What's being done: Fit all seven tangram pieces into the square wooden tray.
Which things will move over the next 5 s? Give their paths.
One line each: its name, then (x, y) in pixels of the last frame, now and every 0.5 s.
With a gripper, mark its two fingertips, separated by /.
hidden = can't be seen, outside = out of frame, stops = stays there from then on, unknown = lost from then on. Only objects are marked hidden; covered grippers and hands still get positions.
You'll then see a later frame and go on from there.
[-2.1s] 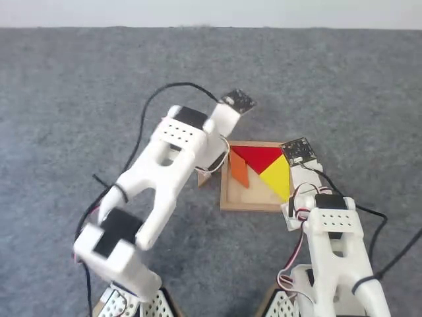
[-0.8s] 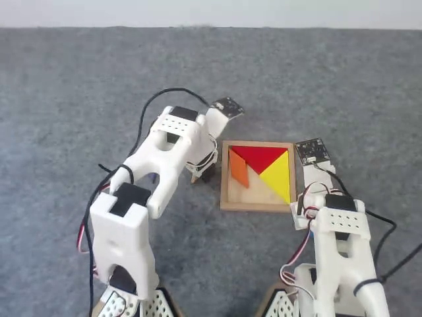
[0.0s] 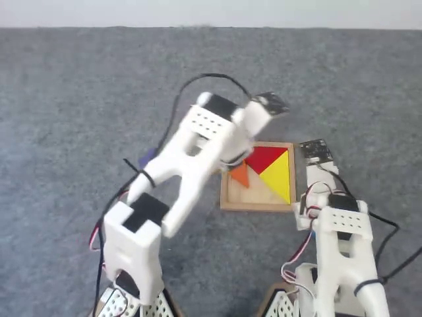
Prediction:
left gripper: (226, 157)/(238, 165) (256, 166)/(267, 177) (257, 172)/(268, 183) (252, 168)/(263, 179) (245, 165)/(256, 174) (237, 174)/(249, 185) (233, 167)/(244, 177) (240, 179)/(249, 188) (248, 188)/(256, 197) (249, 184)/(257, 193) (231, 167)/(240, 175)
right gripper: (307, 213)/(324, 211) (327, 222)/(344, 222) (327, 226)/(344, 226) stops

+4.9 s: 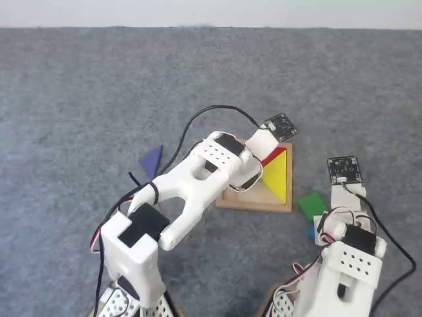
green square: (313, 206) (313, 206) (313, 206) hidden hidden hidden (265, 175) (248, 181) (250, 184) stops
left gripper: (241, 172)/(249, 181) (190, 145)/(204, 149) (127, 161)/(144, 161) (111, 166)/(127, 164) (111, 167)/(128, 165) (111, 170)/(128, 168) (112, 172)/(129, 170) (113, 177)/(130, 176) stops
right gripper: (326, 226)/(342, 226) (327, 223)/(344, 223) (313, 214)/(333, 208) (303, 212)/(325, 199) (292, 209)/(313, 193) (276, 196)/(295, 181) (260, 183)/(277, 169) (241, 188)/(256, 174) (242, 190)/(258, 176) (243, 190)/(259, 176) (240, 187)/(260, 172)

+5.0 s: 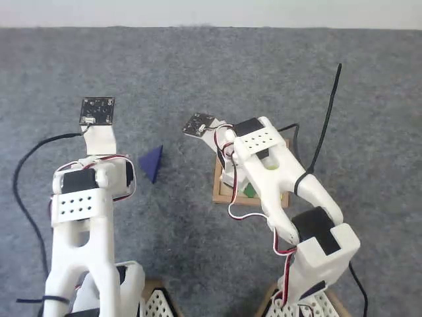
small light blue triangle: hidden hidden (318, 233) (318, 233) (318, 233) (318, 233) (318, 233) (318, 227) (318, 218) stops
left gripper: (113, 178)/(131, 177) (113, 178)/(131, 177) (115, 178)/(135, 179) (115, 178)/(137, 179) (115, 174)/(139, 177) (115, 168)/(139, 171) (114, 167)/(138, 170) (114, 168)/(138, 170) (110, 170)/(134, 173) (101, 175)/(124, 176) (90, 178)/(113, 179)
right gripper: (240, 187)/(260, 172) (239, 179)/(260, 164) (251, 170)/(272, 156) (303, 198)/(326, 188) (312, 225)/(336, 216) (309, 235)/(333, 225) (305, 240)/(329, 228) (306, 232)/(329, 222) (311, 215)/(334, 209) (309, 208)/(334, 204) (301, 219)/(329, 213)

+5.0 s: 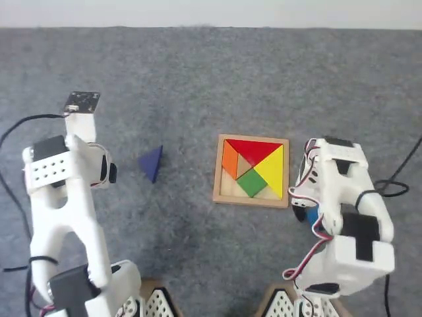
small light blue triangle: (316, 217) (316, 217) (316, 217) (320, 195) (324, 187) (326, 191) (326, 192) (326, 192) (326, 192) hidden hidden
left gripper: (90, 178)/(113, 179) (90, 178)/(113, 179) (90, 178)/(113, 179) (93, 183)/(116, 185) (103, 188)/(127, 190) (119, 191)/(143, 195) (123, 194)/(147, 198) (121, 195)/(144, 198) (117, 195)/(140, 198) stops
right gripper: (301, 219)/(329, 213) (301, 217)/(329, 212) (301, 216)/(329, 211) (311, 201)/(329, 192) (314, 178)/(332, 168) (311, 157)/(330, 146) (349, 170)/(361, 151) (345, 185)/(349, 162) (342, 195)/(340, 173) (336, 203)/(331, 183) (331, 209)/(325, 190)

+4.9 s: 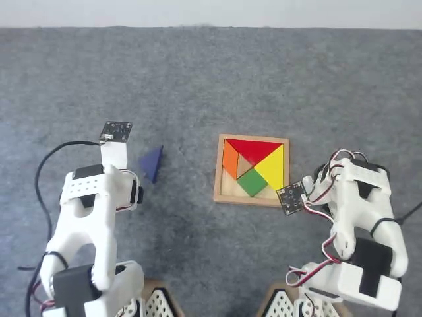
small light blue triangle: hidden (327, 201) (298, 192) hidden hidden hidden hidden (266, 192) stops
left gripper: (117, 196)/(140, 200) (117, 196)/(140, 200) (117, 196)/(140, 200) (92, 197)/(115, 198) (72, 197)/(95, 196) (81, 197)/(104, 198) (91, 196)/(114, 200) (98, 195)/(121, 200) (102, 193)/(125, 199) stops
right gripper: (331, 209)/(324, 190) (331, 208)/(328, 192) (297, 195)/(302, 180) (258, 189)/(261, 173) (227, 184)/(229, 168) (242, 189)/(242, 173) (257, 194)/(256, 178) (267, 198)/(264, 183) stops

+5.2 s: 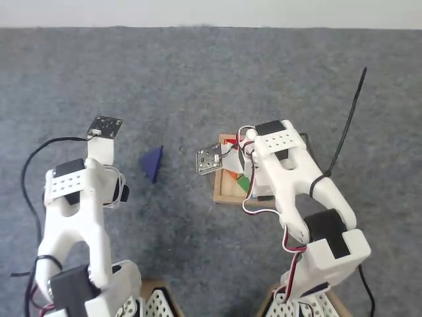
left gripper: (102, 193)/(125, 199) (102, 193)/(125, 199) (102, 193)/(125, 199) (104, 178)/(127, 184) (148, 175)/(171, 183) (144, 159)/(167, 163) (143, 160)/(166, 165) (140, 159)/(160, 164) (140, 160)/(158, 166) (142, 162)/(161, 169) (148, 164)/(167, 171)
right gripper: (266, 199)/(266, 182) (268, 196)/(266, 180) (268, 188)/(267, 172) (297, 167)/(309, 155) (317, 221)/(333, 211) (320, 223)/(338, 217) stops

